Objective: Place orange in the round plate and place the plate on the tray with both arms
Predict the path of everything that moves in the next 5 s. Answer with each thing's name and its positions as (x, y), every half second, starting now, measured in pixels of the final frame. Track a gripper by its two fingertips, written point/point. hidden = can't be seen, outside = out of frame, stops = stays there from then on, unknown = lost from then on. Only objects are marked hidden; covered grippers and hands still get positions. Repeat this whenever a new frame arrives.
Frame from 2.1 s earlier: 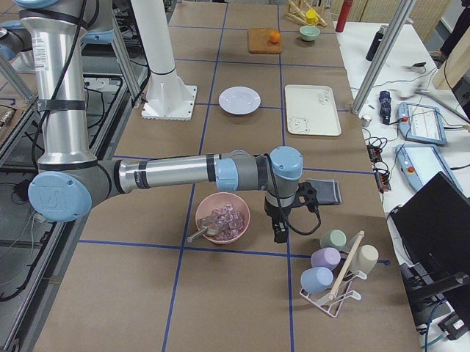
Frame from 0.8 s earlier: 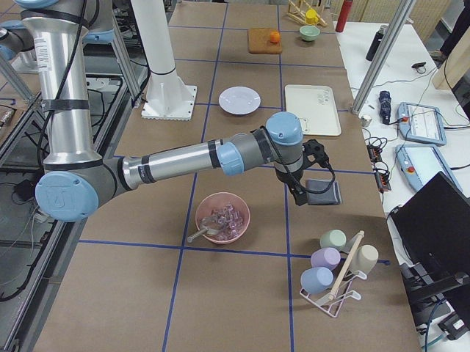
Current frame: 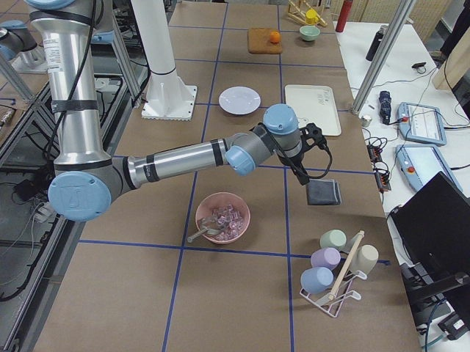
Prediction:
orange: (275, 37) (275, 37) (275, 37) (275, 37) (276, 37) (276, 37) (274, 43) (268, 58) (262, 72) hidden hidden
robot's left gripper: outside (279, 13)/(274, 18) (276, 23)/(272, 29) (275, 30)/(271, 36) (275, 33)/(272, 39) (275, 35)/(272, 40) (281, 36)/(279, 40) (278, 52)/(278, 57) (260, 71)/(261, 78) (245, 88)/(245, 96) (239, 94)/(239, 102)
robot's right gripper: (290, 162)/(302, 182) (287, 140)/(292, 158) (282, 137)/(284, 155) (282, 138)/(284, 155) (282, 139)/(285, 156) (282, 139)/(285, 157) (282, 139)/(285, 156) (281, 136)/(284, 154) (278, 122)/(276, 140) (272, 111)/(265, 129) (265, 107)/(259, 125)

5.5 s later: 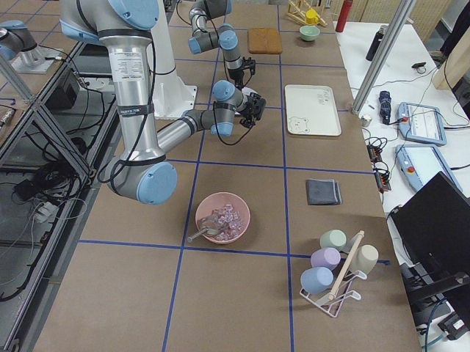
orange: hidden hidden (239, 100) (239, 100) (239, 100) (239, 100) (240, 99) (247, 97) (255, 95) (271, 83) (288, 84)
white round plate: (239, 100) (239, 100) (239, 100) (239, 100) (239, 100) (239, 100) (241, 99) (245, 97) (250, 94) (266, 82) (282, 83)
robot's left gripper: (241, 89)/(240, 100) (266, 61)/(264, 71) (287, 24)/(286, 33) (290, 3)/(289, 12) outside/(285, 3) outside/(285, 2) outside/(285, 2) outside/(284, 3) outside/(282, 1) outside outside
robot's right gripper: (261, 107)/(255, 124) (253, 105)/(246, 121) (242, 95)/(234, 110) (234, 95)/(225, 110) (231, 99)/(223, 113) (231, 102)/(225, 112) (230, 105)/(227, 110) (236, 104)/(234, 106) (240, 96)/(240, 97) (251, 86)/(251, 87) (275, 87)/(274, 88)

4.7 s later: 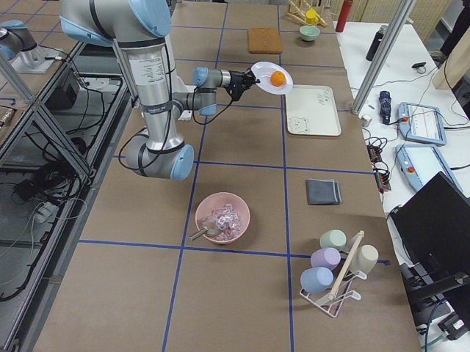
orange: (278, 78) (295, 87) (312, 97) (324, 103) (321, 103) stops
white round plate: (272, 78) (289, 86) (306, 95) (319, 102) (315, 103) stops
robot's right gripper: (259, 83)/(259, 83) (286, 90)/(285, 91) (307, 95)/(306, 96) (306, 101)/(305, 102) (295, 98)/(292, 104) (299, 96)/(292, 112) (301, 118)/(299, 133) (304, 161)/(310, 177) (299, 198)/(310, 219) (283, 219)/(292, 244) (273, 230)/(281, 256)

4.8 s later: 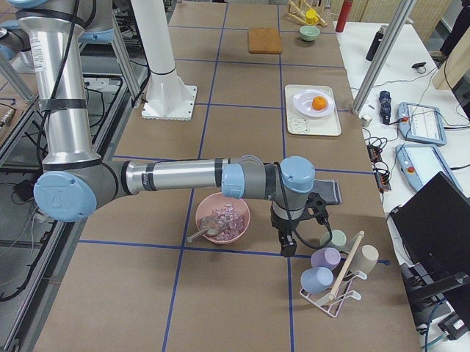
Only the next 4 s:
robot's right gripper: (276, 226)/(284, 252) (272, 231)/(279, 257) (272, 224)/(281, 250) (275, 215)/(285, 240) (275, 212)/(285, 237) (276, 211)/(286, 235) (276, 208)/(286, 233) stops

